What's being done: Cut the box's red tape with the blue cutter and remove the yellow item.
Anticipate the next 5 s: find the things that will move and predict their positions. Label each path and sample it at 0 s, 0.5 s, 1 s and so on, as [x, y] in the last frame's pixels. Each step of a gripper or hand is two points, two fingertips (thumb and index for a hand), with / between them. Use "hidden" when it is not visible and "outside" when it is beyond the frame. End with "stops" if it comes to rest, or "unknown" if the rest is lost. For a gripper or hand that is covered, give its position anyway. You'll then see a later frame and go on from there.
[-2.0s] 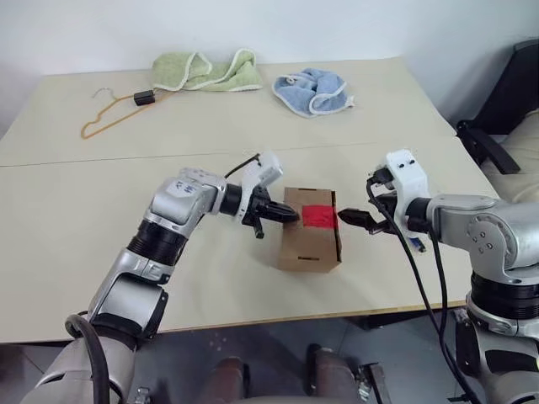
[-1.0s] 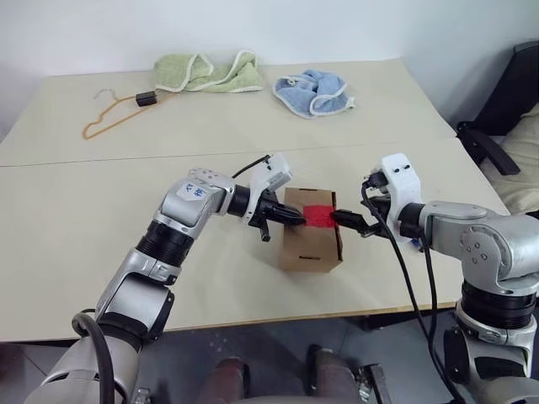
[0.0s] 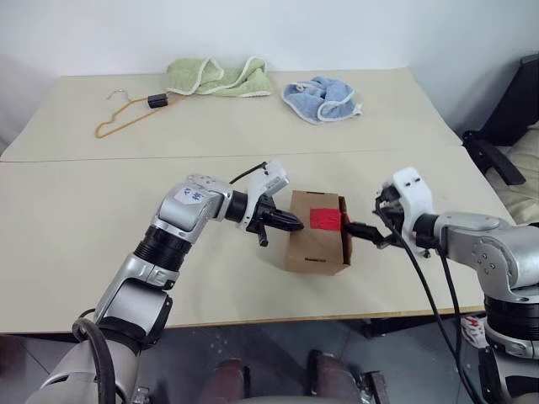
cardboard box with red tape: [318, 232] [321, 234] [324, 236] [326, 236] [323, 236] [323, 235] [330, 231] [341, 222] [350, 216] [349, 223] [348, 227]
left gripper: [304, 227]/[302, 224] [306, 231]/[303, 227] [302, 235]/[300, 231] [302, 235]/[299, 232] [298, 236]/[296, 232] [299, 236]/[296, 232] [302, 237]/[300, 234] [304, 240]/[301, 238] [307, 243]/[304, 241] [297, 222]/[294, 220] [310, 226]/[307, 224]
right gripper: [344, 226]/[372, 211] [339, 239]/[366, 223] [360, 259]/[384, 237] [356, 247]/[379, 230] [346, 241]/[365, 231] [331, 239]/[350, 234] [336, 236]/[356, 231] [349, 219]/[369, 210] [358, 207]/[378, 194] [347, 211]/[368, 197] [347, 215]/[368, 202]

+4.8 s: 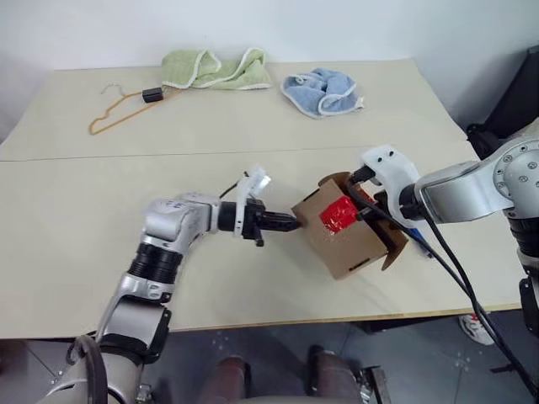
cardboard box with red tape: [349, 226] [348, 228] [349, 222] [349, 218] [358, 216] [356, 215] [355, 215] [354, 215] [350, 215] [347, 230] [348, 233]
yellow plush toy: hidden hidden hidden hidden hidden hidden hidden [334, 228] [325, 229] [305, 235] [307, 237]
left gripper: [302, 225]/[299, 222] [322, 228]/[319, 226] [318, 231]/[316, 228] [302, 239]/[299, 236] [304, 237]/[301, 234] [292, 186]/[290, 183] [326, 188]/[324, 186] [332, 211]/[329, 208] [302, 218]/[299, 214] [280, 233]/[277, 230] [281, 233]/[278, 229]
right gripper: [347, 214]/[367, 200] [347, 216]/[368, 205] [354, 210]/[374, 197] [352, 205]/[371, 199] [369, 205]/[384, 203] [366, 203]/[381, 201] [363, 202]/[380, 199] [368, 200]/[384, 198] [378, 203]/[394, 197] [380, 221]/[393, 210] [368, 226]/[390, 211]
human hand: outside outside outside outside [509, 183]/[515, 188] outside outside outside outside outside [519, 189]/[525, 196]

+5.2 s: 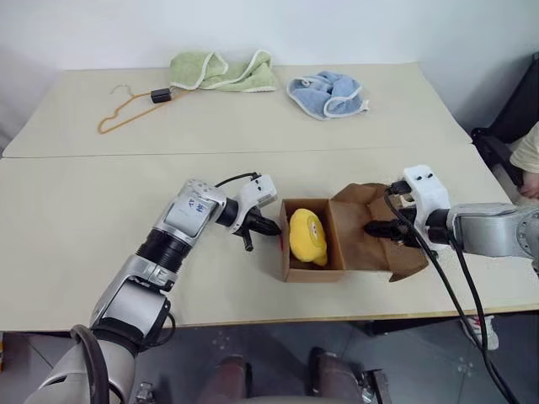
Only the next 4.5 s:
cardboard box with red tape: [349, 235] [352, 231] [350, 231] [351, 232] [345, 225] [330, 211] [331, 222] [329, 218] [328, 217] [325, 216]
yellow plush toy: [307, 237] [307, 237] [305, 237] [307, 239] [312, 229] [324, 199] [303, 171] [207, 158] [156, 186] [165, 189]
left gripper: [281, 232]/[279, 229] [280, 232]/[278, 229] [286, 174]/[284, 171] [319, 224]/[323, 198] [311, 247]/[321, 223] [327, 206]/[329, 191] [307, 170]/[303, 159] [216, 158]/[212, 151] [181, 201]/[176, 186] [221, 238]/[213, 202]
right gripper: [363, 227]/[388, 212] [387, 198]/[426, 167] [421, 214]/[456, 174] [422, 265]/[451, 219] [430, 273]/[463, 227] [447, 267]/[478, 222] [457, 251]/[484, 205] [450, 237]/[471, 191] [441, 234]/[457, 189] [441, 247]/[455, 206]
human hand: [519, 189]/[525, 196] outside outside [517, 187]/[523, 194] [516, 186]/[522, 193] [514, 186]/[520, 192] [512, 184]/[517, 191] [509, 182]/[515, 189] [507, 181]/[513, 187] [503, 179]/[509, 186]

